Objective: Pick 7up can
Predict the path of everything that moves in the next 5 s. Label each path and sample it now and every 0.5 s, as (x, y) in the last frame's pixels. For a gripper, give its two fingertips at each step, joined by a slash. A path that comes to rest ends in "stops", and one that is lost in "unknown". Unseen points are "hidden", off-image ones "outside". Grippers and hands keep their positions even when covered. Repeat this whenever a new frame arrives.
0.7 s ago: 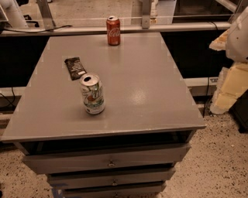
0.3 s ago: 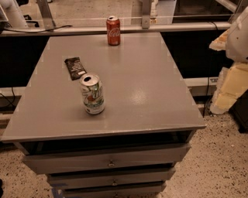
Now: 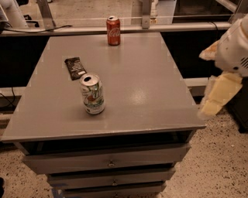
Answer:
7up can: (92, 94) (92, 94) (92, 94) (92, 94) (92, 94) (92, 94) (91, 93) (89, 92) (90, 88) (94, 79) (102, 61)
robot gripper: (201, 116)/(200, 56) (158, 129)/(167, 79) (134, 128)/(147, 85) (118, 120)/(135, 83) (103, 112)/(123, 80) (95, 107)/(114, 73) (85, 104)/(105, 68) (78, 103)/(99, 68) (80, 95)/(96, 71) (85, 83)/(98, 67) (92, 66)/(105, 49)

